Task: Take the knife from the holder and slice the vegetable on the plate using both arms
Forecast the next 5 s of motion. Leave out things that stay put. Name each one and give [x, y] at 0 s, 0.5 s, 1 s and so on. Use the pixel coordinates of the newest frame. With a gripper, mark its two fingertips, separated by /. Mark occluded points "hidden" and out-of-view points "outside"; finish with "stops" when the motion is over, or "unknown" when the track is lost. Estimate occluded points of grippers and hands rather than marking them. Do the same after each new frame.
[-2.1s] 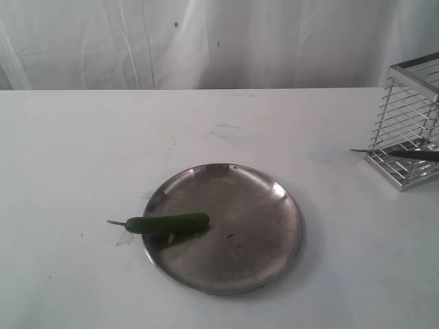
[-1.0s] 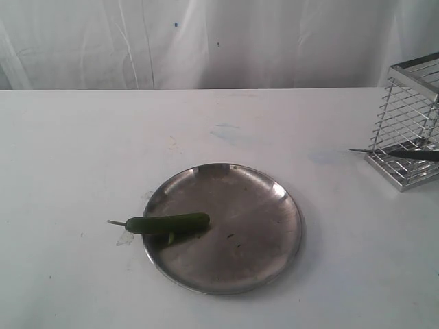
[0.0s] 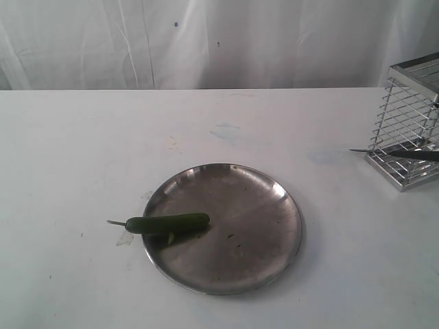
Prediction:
black knife: [408, 155] [408, 155] [408, 155] [408, 155] [409, 155] [410, 155] [411, 157] [412, 159] [412, 158] [414, 158] [416, 165]
metal wire holder: [414, 123] [414, 123] [414, 123] [414, 123] [414, 124] [415, 125] [415, 122] [413, 120] [410, 117] stops
robot's right gripper: outside [412, 150]/[426, 170] [426, 159]/outside [437, 147]/outside [425, 155]/[436, 176] [421, 153]/[427, 164] outside outside outside outside outside

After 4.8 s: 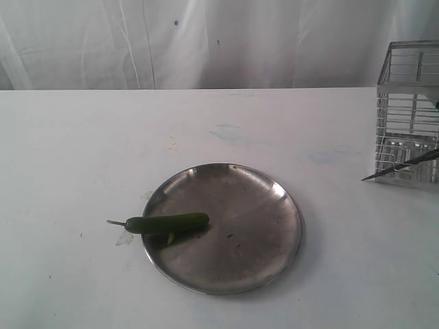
black knife: [416, 160] [417, 172] [421, 183] [421, 179] [423, 193] [423, 175] [429, 186] [429, 173] [379, 137] [320, 137] [288, 174]
metal wire holder: [411, 114] [409, 121] [412, 129] [406, 122] [407, 134] [408, 125] [413, 131] [412, 129] stops
robot's right gripper: outside outside outside outside outside outside outside outside outside [356, 91]/[359, 100] [336, 151]/[340, 156]

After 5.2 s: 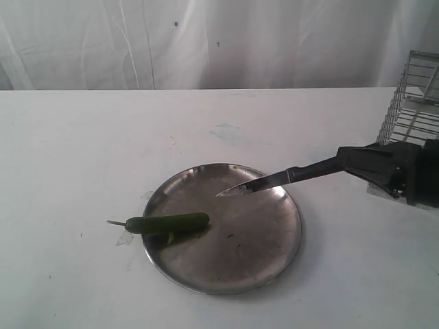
black knife: [288, 176] [288, 197] [280, 211] [280, 213] [286, 207] [290, 203] [290, 203] [290, 203] [290, 203] [291, 203] [291, 192]
robot's right gripper: [335, 155]/[339, 160] [327, 177]/[330, 184] [321, 196]/[322, 203] [318, 187]/[324, 211] [326, 208]/[345, 232] [335, 195]/[357, 218] [302, 173]/[326, 184] [300, 203]/[318, 195] [310, 213]/[323, 199] [314, 225]/[323, 209] [318, 229]/[321, 222]

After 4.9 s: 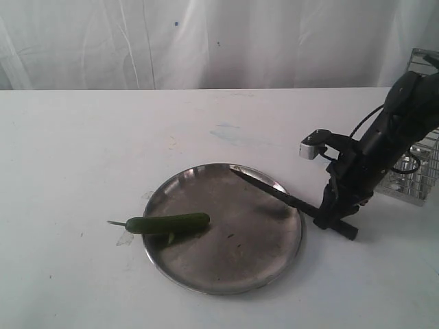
black knife: [294, 202] [280, 176] [277, 225] [275, 221] [277, 231] [280, 241] [281, 247] stops
robot's right gripper: [317, 227]/[321, 219] [287, 193]/[297, 191] [283, 250]/[297, 246] [281, 247]/[296, 244] [291, 277]/[305, 273] [290, 279]/[307, 275] [279, 231]/[296, 226] [320, 185]/[334, 188] [313, 254]/[330, 262] [298, 265]/[319, 277] [293, 268]/[315, 277]

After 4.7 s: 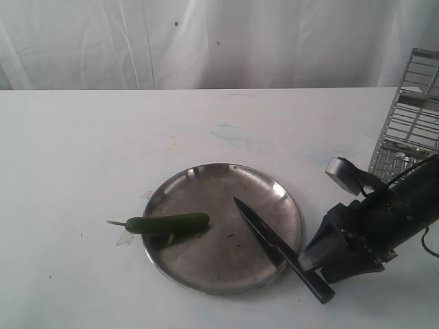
black knife: [281, 247] [281, 247] [280, 237] [277, 212] [274, 188] [267, 176] [264, 180] [269, 190] [294, 175] [316, 161] [313, 169]
robot's left gripper: outside outside outside outside outside outside outside outside [147, 193]/[148, 196] [171, 215]/[169, 249] [175, 193]/[178, 226]
robot's right gripper: [298, 265]/[320, 277] [290, 268]/[313, 276] [277, 278]/[298, 285] [288, 279]/[295, 280] [283, 237]/[289, 237] [284, 209]/[292, 203] [269, 222]/[278, 219] [271, 223]/[280, 220] [291, 227]/[301, 225] [324, 195]/[335, 192] [319, 201]/[330, 198]

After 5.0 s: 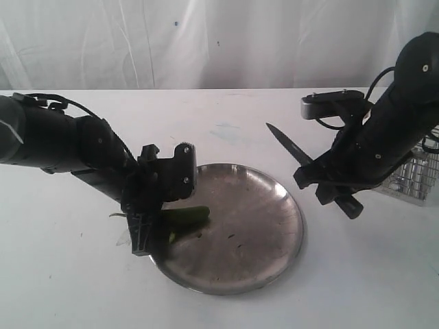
black knife: [313, 169] [300, 177] [287, 185] [269, 200] [260, 211] [278, 201] [285, 188] [285, 181] [279, 196] [254, 211] [247, 213]
green cucumber: [167, 217] [176, 219] [185, 221] [191, 223] [191, 224] [191, 224] [192, 219] [189, 204] stops
robot's left gripper: [175, 193]/[178, 226] [191, 184]/[195, 204] [195, 203]/[202, 229] [183, 151]/[185, 153] [217, 155]/[219, 156] [200, 196]/[200, 211] [198, 208]/[199, 238] [192, 191]/[200, 206] [194, 189]/[207, 214] [217, 140]/[219, 141] [229, 160]/[231, 160]
robot's right gripper: [319, 201]/[330, 198] [312, 197]/[322, 195] [308, 223]/[319, 220] [272, 236]/[283, 233] [273, 259]/[286, 256] [294, 241]/[306, 237] [291, 223]/[304, 219] [292, 216]/[304, 212] [292, 229]/[305, 226] [254, 247]/[266, 243] [253, 245]/[264, 241]

